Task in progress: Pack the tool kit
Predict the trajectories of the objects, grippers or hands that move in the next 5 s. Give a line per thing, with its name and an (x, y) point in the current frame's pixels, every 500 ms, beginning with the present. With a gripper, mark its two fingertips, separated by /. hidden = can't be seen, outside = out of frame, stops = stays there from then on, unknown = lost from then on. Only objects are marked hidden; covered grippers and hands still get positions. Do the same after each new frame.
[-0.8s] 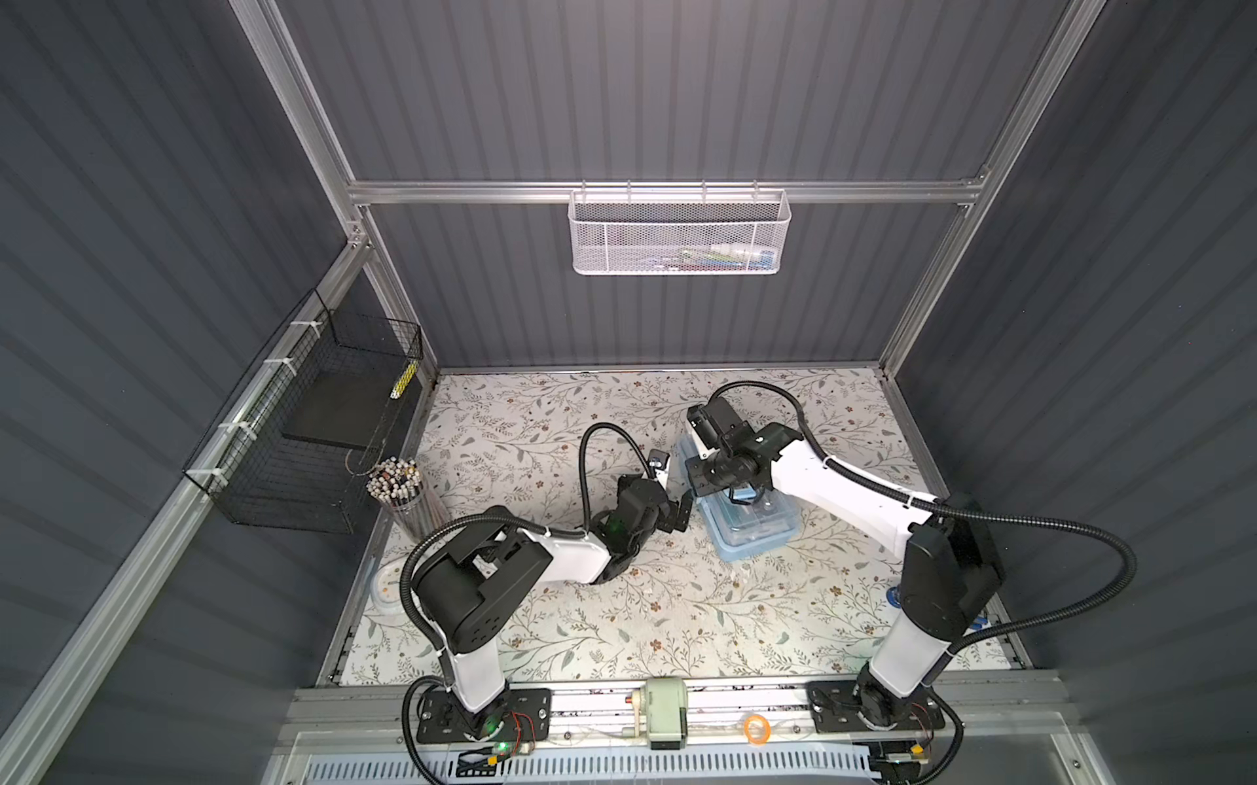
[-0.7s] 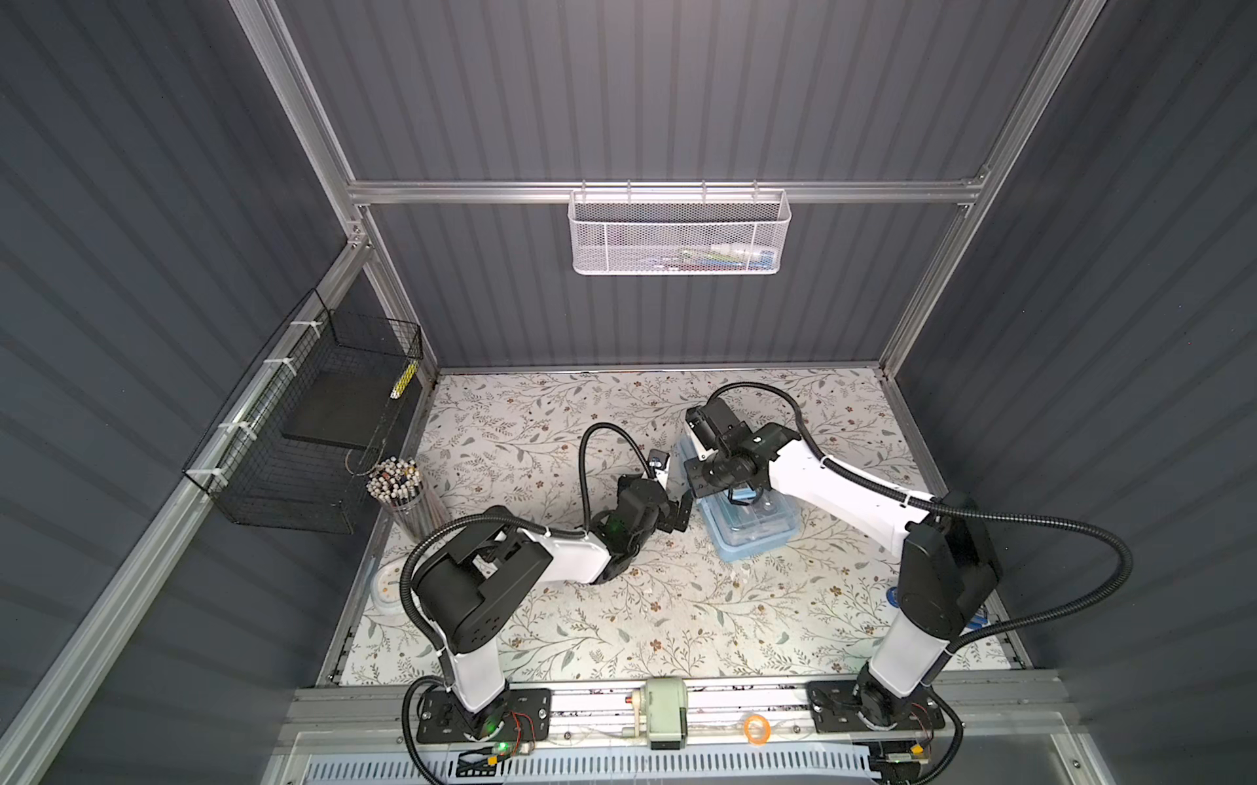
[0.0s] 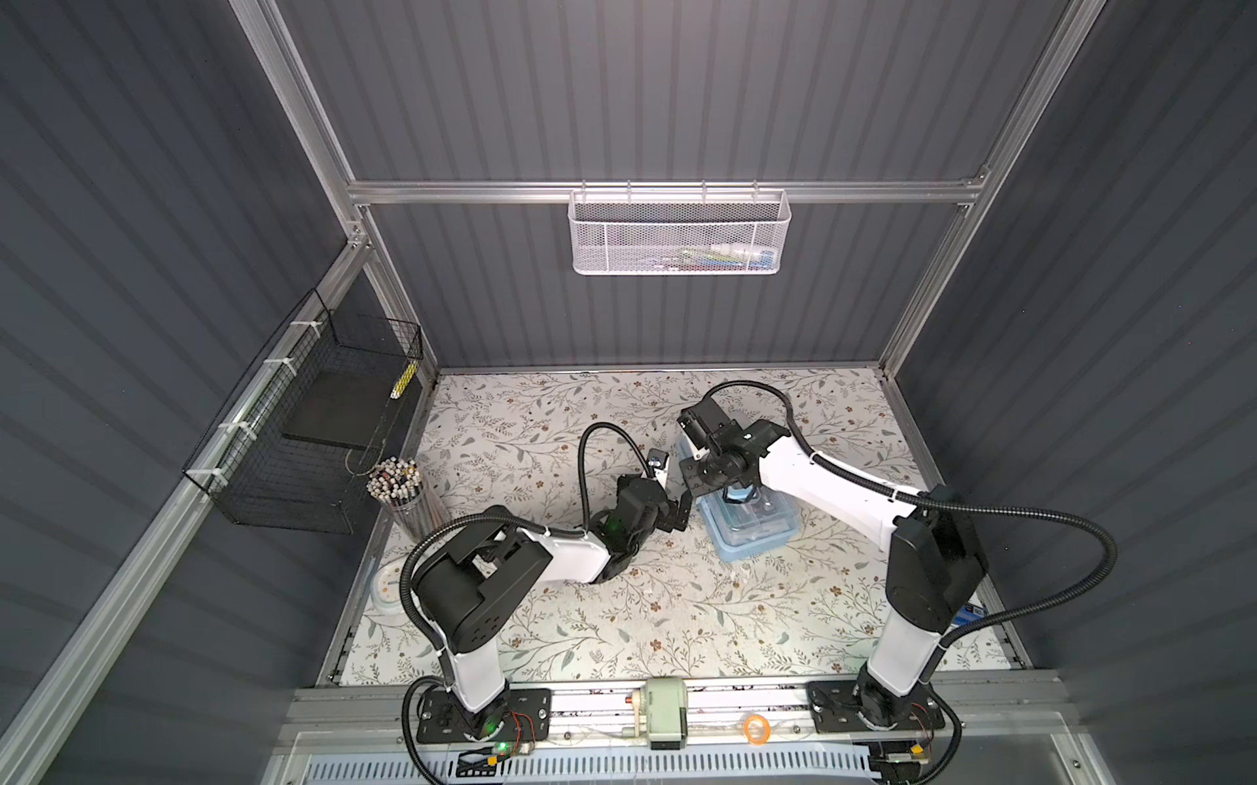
right gripper: (687, 479)/(695, 495) (685, 479)/(693, 495) (685, 479)/(693, 495) (685, 480)/(693, 495) (685, 482)/(693, 497) (683, 483)/(691, 499) (683, 484)/(691, 500) (683, 485)/(691, 502) (683, 486)/(691, 503) (695, 483)/(702, 501) (723, 475)/(729, 492)

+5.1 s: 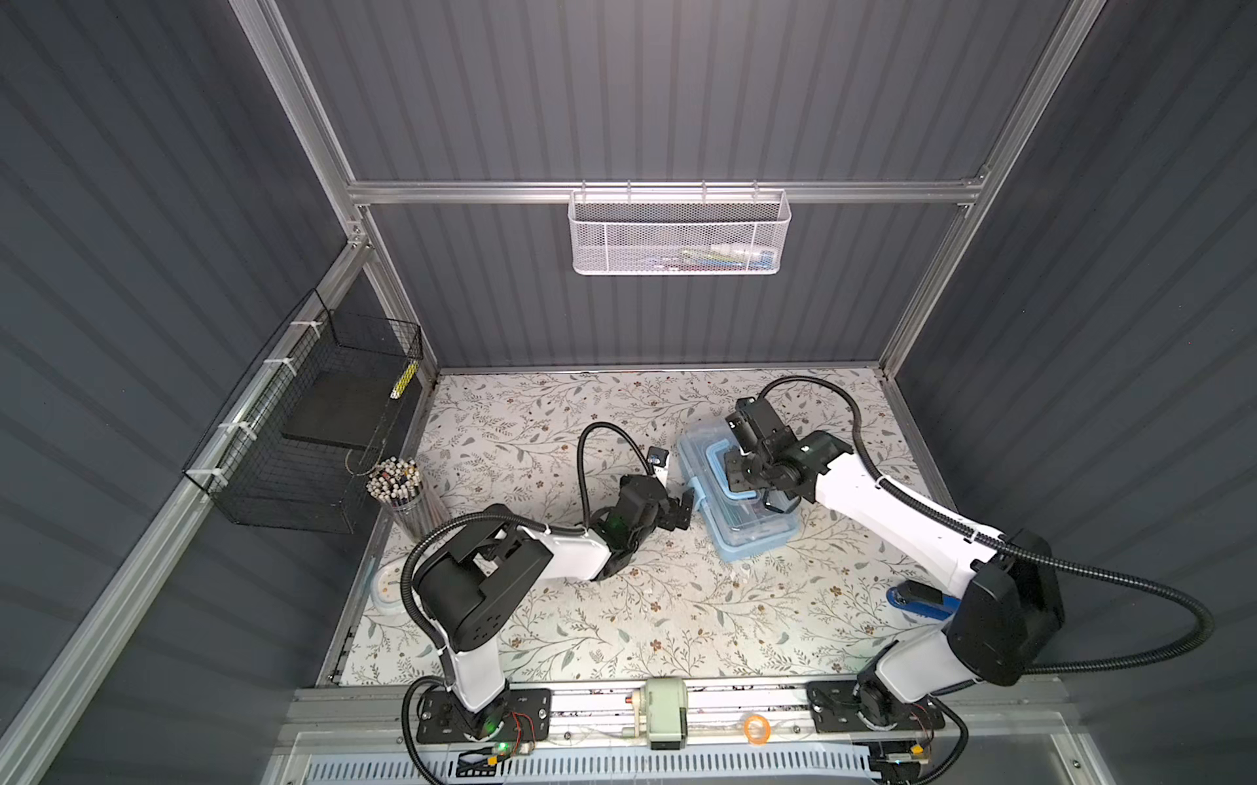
left gripper: (687, 493)/(693, 508) (685, 493)/(691, 508) (687, 495)/(693, 510) (689, 495)/(694, 510) (691, 496)/(695, 510) (692, 496)/(696, 510) (693, 495)/(698, 509) (682, 492)/(689, 505) (652, 487)/(663, 497) (623, 482)/(636, 489) (590, 480)/(606, 486)
right gripper: (729, 473)/(735, 491) (723, 479)/(729, 497) (723, 477)/(729, 495) (723, 475)/(728, 494) (723, 474)/(727, 493) (723, 473)/(727, 493) (724, 473)/(728, 493) (739, 476)/(744, 494) (774, 483)/(784, 497) (810, 490)/(823, 500) (829, 492)/(845, 500)

